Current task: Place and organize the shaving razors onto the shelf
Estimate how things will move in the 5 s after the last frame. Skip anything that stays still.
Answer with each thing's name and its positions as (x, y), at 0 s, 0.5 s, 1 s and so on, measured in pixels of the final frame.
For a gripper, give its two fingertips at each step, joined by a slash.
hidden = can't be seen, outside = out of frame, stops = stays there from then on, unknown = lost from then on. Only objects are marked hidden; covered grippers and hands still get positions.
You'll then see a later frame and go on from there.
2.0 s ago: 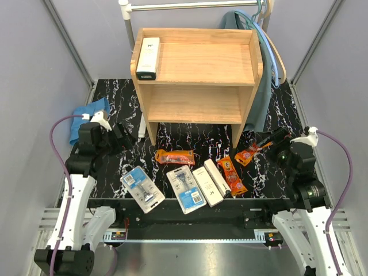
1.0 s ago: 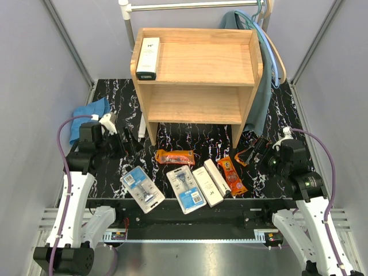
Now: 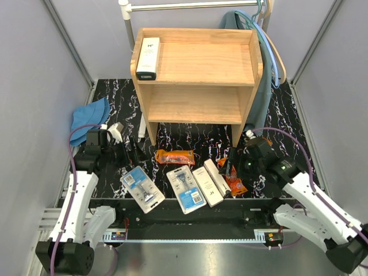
white box with HARRY'S lettering: (217, 178) (217, 178) (217, 178) (217, 178) (216, 179) (213, 171) (193, 172) (174, 174) (167, 172) (168, 171) (171, 164)
robot's left gripper: (132, 163)/(148, 158) (134, 166)/(149, 160) (135, 167)/(150, 161) (136, 167)/(151, 160) (137, 167)/(151, 160) (138, 167)/(152, 160) (146, 161)/(156, 158) (153, 157)/(159, 159) (163, 158)/(165, 164) (170, 162)/(171, 163) (172, 155)/(173, 156)
robot's right gripper: (220, 172)/(237, 176) (208, 177)/(227, 176) (209, 178)/(227, 175) (211, 182)/(225, 179) (215, 181)/(221, 179) (214, 175)/(221, 174) (195, 174)/(200, 173) (178, 177)/(180, 175) (173, 175)/(174, 174) (173, 176)/(174, 174) (182, 178)/(185, 176)

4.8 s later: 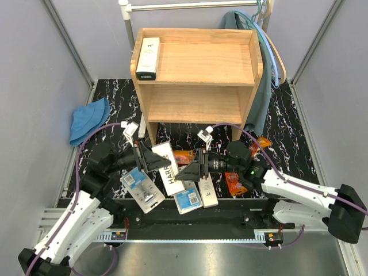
white box with HARRY'S lettering: (168, 169) (175, 155) (181, 150) (182, 150) (182, 149) (185, 149) (188, 148) (185, 144) (175, 119) (175, 77) (174, 59)
robot's left gripper: (170, 159)/(171, 161) (176, 145)/(177, 146) (182, 141)/(182, 140) (183, 140)/(184, 140) (182, 141)/(185, 141) (174, 144)/(183, 144) (149, 149)/(164, 148) (111, 163)/(131, 153) (113, 166)/(133, 157) (114, 166)/(135, 158) (115, 169)/(135, 161)
robot's right gripper: (176, 177)/(179, 175) (198, 175)/(200, 174) (190, 169)/(193, 169) (191, 167)/(192, 167) (191, 168)/(192, 168) (193, 168)/(194, 168) (196, 167)/(198, 167) (194, 163)/(196, 164) (185, 142)/(187, 142) (180, 103)/(183, 104) (179, 80)/(182, 84)

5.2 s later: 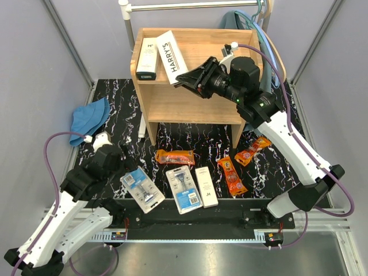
white box with HARRY'S lettering: (173, 58) (176, 51) (172, 51) (168, 51) (167, 52) (166, 54) (167, 57) (168, 63) (169, 65) (173, 68) (178, 63)
robot's left gripper: (114, 169)/(135, 161) (115, 170)/(135, 162) (115, 170)/(136, 162) (116, 170)/(136, 162) (116, 170)/(136, 162) (116, 170)/(137, 162) (117, 170)/(137, 163) (118, 170)/(138, 163) (120, 168)/(141, 162) (139, 121)/(155, 120) (159, 109)/(162, 109)
robot's right gripper: (178, 78)/(181, 82) (177, 69)/(180, 74) (173, 67)/(175, 73) (168, 67)/(170, 74) (165, 66)/(167, 73) (164, 61)/(167, 73) (162, 62)/(165, 75) (163, 73)/(169, 84) (162, 76)/(169, 87) (166, 78)/(174, 91) (161, 84)/(171, 97)

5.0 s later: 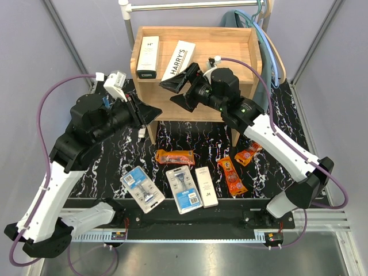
white box with HARRY'S lettering: (178, 63) (178, 65) (176, 66) (175, 66) (175, 65) (172, 62) (168, 57) (166, 56) (167, 58) (168, 62) (168, 62)
robot's left gripper: (159, 109)/(162, 109) (163, 110)/(164, 111) (168, 108)/(170, 108) (166, 115)/(168, 116) (165, 119)/(166, 119) (164, 124)/(166, 124) (163, 125)/(165, 126) (161, 126)/(163, 126) (160, 128)/(163, 128) (160, 129)/(163, 130) (167, 111)/(167, 111)
robot's right gripper: (161, 85)/(171, 98) (160, 82)/(170, 96) (167, 84)/(176, 97) (177, 77)/(183, 90) (179, 78)/(182, 85) (175, 76)/(178, 82) (166, 69)/(169, 76) (162, 62)/(166, 75) (161, 63)/(167, 77) (163, 69)/(168, 83) (163, 70)/(169, 84)

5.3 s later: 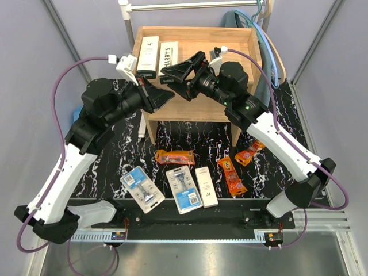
robot's left gripper: (174, 93)/(174, 93) (180, 85)/(180, 85) (177, 78)/(177, 78) (173, 75)/(173, 75) (169, 75)/(173, 75) (156, 114)/(169, 116) (160, 157)/(173, 154) (165, 165)/(177, 161) stops
robot's right gripper: (163, 70)/(169, 84) (163, 71)/(169, 84) (166, 76)/(172, 88) (170, 88)/(176, 101) (178, 97)/(184, 109) (185, 132)/(196, 142) (201, 163)/(217, 169) (201, 179)/(219, 181) (196, 184)/(215, 184) (199, 188)/(214, 188) (201, 186)/(213, 185)

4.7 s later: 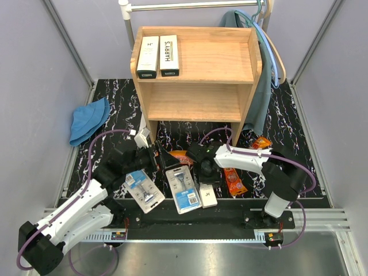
white box with small H logo: (205, 187) (204, 181) (195, 177) (190, 181) (188, 179) (187, 169) (184, 148) (187, 138) (189, 140) (191, 142) (193, 145)
robot's left gripper: (167, 165)/(179, 161) (167, 165)/(179, 161) (170, 165)/(182, 161) (178, 165)/(186, 162) (181, 165)/(184, 164) (179, 161)/(183, 160) (174, 134)/(177, 132) (176, 125)/(176, 124) (176, 127)/(176, 125) (181, 129)/(180, 128) (182, 133)/(181, 128)
robot's right gripper: (200, 189)/(212, 188) (199, 181)/(211, 180) (189, 180)/(202, 178) (182, 183)/(194, 180) (181, 183)/(194, 180) (185, 171)/(203, 170) (198, 168)/(211, 172) (197, 164)/(204, 167) (200, 157)/(204, 160) stops

